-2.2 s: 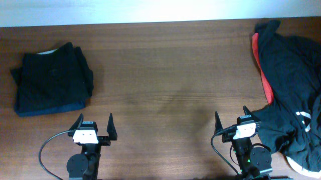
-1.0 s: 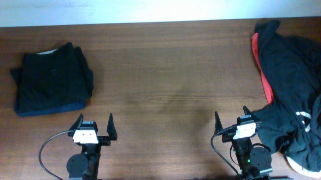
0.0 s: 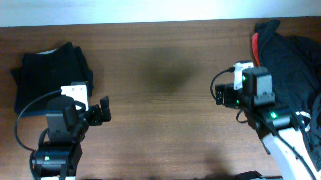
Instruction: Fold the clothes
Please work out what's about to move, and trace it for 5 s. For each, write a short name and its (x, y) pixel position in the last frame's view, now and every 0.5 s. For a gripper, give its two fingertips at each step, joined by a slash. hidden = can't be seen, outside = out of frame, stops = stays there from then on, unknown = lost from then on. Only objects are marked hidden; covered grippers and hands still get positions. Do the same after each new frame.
dark Nike T-shirt: (293, 95) (292, 94) (291, 91) (249, 85) (237, 92) (226, 89) (213, 84) (195, 78) (171, 73) (159, 71) (154, 79)
red garment: (271, 78) (271, 78) (271, 78) (262, 109) (260, 110) (258, 109) (256, 109) (255, 108) (253, 106) (250, 105) (250, 105)
white garment: hidden hidden hidden (298, 120) (292, 116) (290, 114) (289, 113) (288, 112) (285, 110) (284, 109) (283, 108)
robot's left gripper: (78, 100)/(107, 99) (79, 100)/(107, 99) (79, 101)/(107, 99) (79, 101)/(107, 99) (125, 103)/(145, 106) (168, 104)/(169, 104) (87, 45)/(103, 40) (157, 102)/(177, 102) (98, 93)/(98, 93) (111, 107)/(131, 98) (123, 123)/(123, 123)
robot's right gripper: (218, 88)/(246, 84) (254, 114)/(269, 122) (262, 115)/(263, 115) (175, 85)/(184, 80) (242, 79)/(270, 86) (245, 80)/(274, 88) stops

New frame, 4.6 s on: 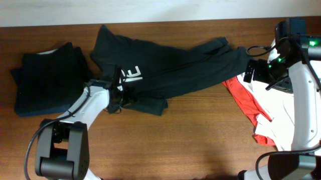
dark Nike T-shirt: (159, 71) (153, 82) (150, 83) (147, 84) (147, 84) (148, 78) (148, 64) (167, 80) (160, 8) (169, 57) (173, 88)
red garment: (250, 105) (250, 105) (249, 103) (260, 100) (282, 95) (284, 93) (279, 100) (279, 98) stops
white garment: (284, 109) (283, 107) (285, 110) (292, 113) (302, 113) (301, 111) stops
robot's left gripper: (119, 106)/(137, 98) (103, 121)/(103, 121) (86, 122)/(86, 122) (86, 122)/(86, 122) (86, 121)/(86, 121) (86, 121)/(86, 121) (65, 67)/(65, 67) (63, 32)/(63, 32) outside (104, 99)/(104, 99) (99, 132)/(99, 132)
robot's right gripper: (247, 80)/(275, 88) (245, 80)/(274, 87) (231, 80)/(231, 80) (270, 76)/(276, 79) (225, 80)/(239, 87) (210, 94)/(210, 94) (270, 60)/(270, 60) (283, 29)/(283, 29) outside (259, 101)/(259, 101) (270, 124)/(271, 124)

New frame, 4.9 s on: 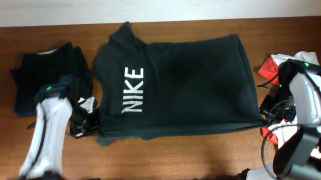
dark Nike T-shirt: (174, 89) (170, 84) (165, 78) (165, 78) (165, 78) (165, 77) (167, 76) (169, 75) (172, 77) (172, 80) (170, 84)
robot's left gripper: (102, 134)/(102, 134) (98, 91)/(98, 91) (93, 93)/(107, 86) (94, 95)/(108, 88) (94, 95)/(108, 88) (94, 96)/(108, 89) (94, 96)/(108, 89) (94, 101)/(109, 93) (94, 102)/(110, 95) (104, 99)/(104, 99) (81, 100)/(94, 93)
robot's right gripper: (269, 124)/(269, 124) (267, 81)/(269, 82) (237, 77)/(243, 79) (228, 90)/(228, 90) (231, 89)/(233, 89) (233, 85)/(233, 85) (256, 64)/(257, 64) (256, 87)/(260, 88) (256, 111)/(259, 113) stops

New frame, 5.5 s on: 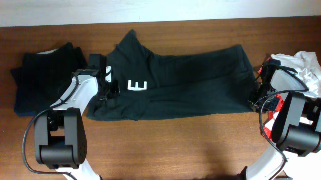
dark Nike T-shirt: (170, 84) (168, 86) (167, 88) (165, 90) (165, 90) (165, 90) (164, 89) (164, 90) (165, 91) (165, 96) (167, 104)
robot's left gripper: (113, 94)/(115, 93) (101, 101)/(115, 94) (96, 121)/(107, 115) (94, 121)/(105, 114) (93, 121)/(105, 114) (93, 120)/(105, 114) (93, 120)/(105, 114) (93, 120)/(105, 113) (93, 120)/(105, 113) (92, 124)/(105, 116) (87, 84)/(106, 79)
robot's right gripper: (256, 111)/(259, 113) (255, 111)/(259, 113) (251, 121)/(253, 122) (240, 82)/(248, 86) (236, 77)/(241, 79) (246, 83)/(246, 83) (272, 100)/(272, 100) (265, 97)/(265, 97) (248, 79)/(255, 81) (243, 109)/(246, 110) (253, 94)/(268, 100)

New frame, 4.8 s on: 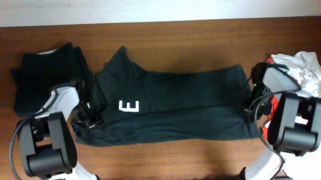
dark Nike T-shirt: (165, 104) (169, 104) (169, 105) (169, 111) (169, 118) (169, 123) (168, 123) (168, 124) (161, 125) (156, 125) (158, 124)
robot's left gripper: (88, 137)/(103, 130) (96, 60)/(113, 57) (111, 73)/(111, 73) (110, 79)/(110, 79) (105, 87)/(105, 87) (94, 124)/(94, 124) (88, 127)/(106, 119) (98, 120)/(115, 114) (87, 122)/(103, 114) (87, 122)/(103, 114) (96, 128)/(111, 123)
robot's right gripper: (249, 121)/(251, 122) (251, 95)/(266, 101) (248, 70)/(262, 75) (234, 61)/(242, 64) (259, 74)/(259, 74) (268, 111)/(268, 111) (259, 113)/(271, 119) (249, 122)/(254, 124) (224, 111)/(224, 111) (190, 118)/(198, 117) (214, 111)/(223, 111)

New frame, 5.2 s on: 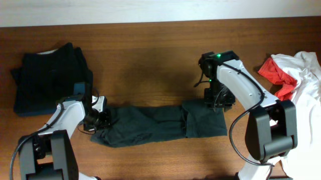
dark Nike T-shirt: (159, 124) (142, 116) (162, 119) (163, 120) (167, 120) (166, 120) (168, 122) (168, 123) (172, 125) (179, 128) (180, 129)
robot's left gripper: (109, 125)/(109, 125) (110, 95)/(110, 95) (171, 113)/(171, 113) (171, 108)/(171, 108) (169, 98)/(186, 101) (161, 113)/(170, 116) (182, 140)/(187, 143) (137, 94)/(148, 95) (142, 115)/(152, 116) (143, 117)/(153, 117) (143, 118)/(153, 118)
robot's right gripper: (217, 111)/(226, 111) (240, 109)/(249, 111) (240, 109)/(249, 111) (240, 109)/(249, 111) (237, 109)/(247, 111) (218, 106)/(226, 108) (218, 106)/(226, 108) (186, 117)/(193, 117) (210, 137)/(213, 137) (214, 114)/(221, 115) (215, 123)/(216, 124)

